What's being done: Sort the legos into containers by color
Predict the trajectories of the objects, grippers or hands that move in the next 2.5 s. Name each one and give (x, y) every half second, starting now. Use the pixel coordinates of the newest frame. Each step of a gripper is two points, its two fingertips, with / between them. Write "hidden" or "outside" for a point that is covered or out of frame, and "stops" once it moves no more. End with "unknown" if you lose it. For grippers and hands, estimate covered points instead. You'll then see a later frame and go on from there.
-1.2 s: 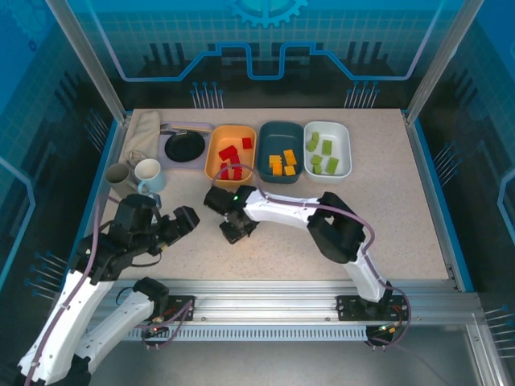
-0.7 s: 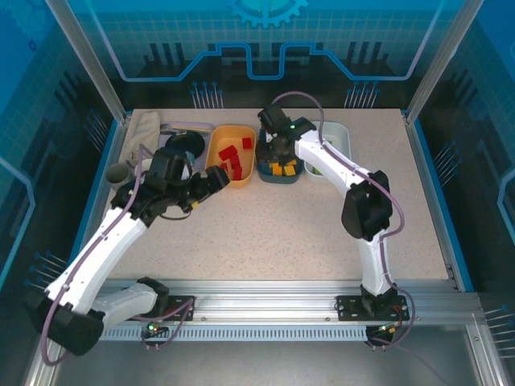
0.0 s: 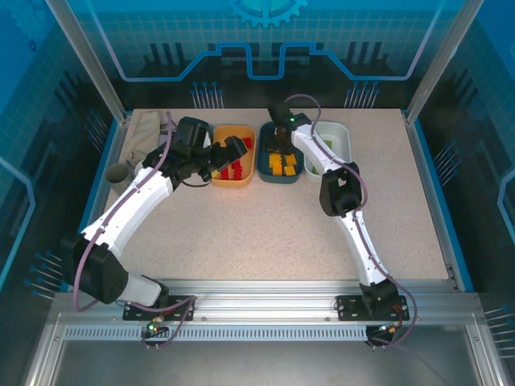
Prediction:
yellow lego brick: (215, 173) (236, 165) (258, 156) (275, 150) stops
robot's left gripper: (221, 167)/(243, 151) (215, 166)/(238, 149) (181, 183)/(209, 171) (157, 199)/(187, 197) (164, 184)/(191, 182) (165, 183)/(191, 180)
robot's right gripper: (270, 151)/(279, 152) (268, 142)/(285, 144) (307, 163)/(338, 166) (339, 189)/(368, 190) (338, 180)/(365, 179) (336, 180)/(363, 178)

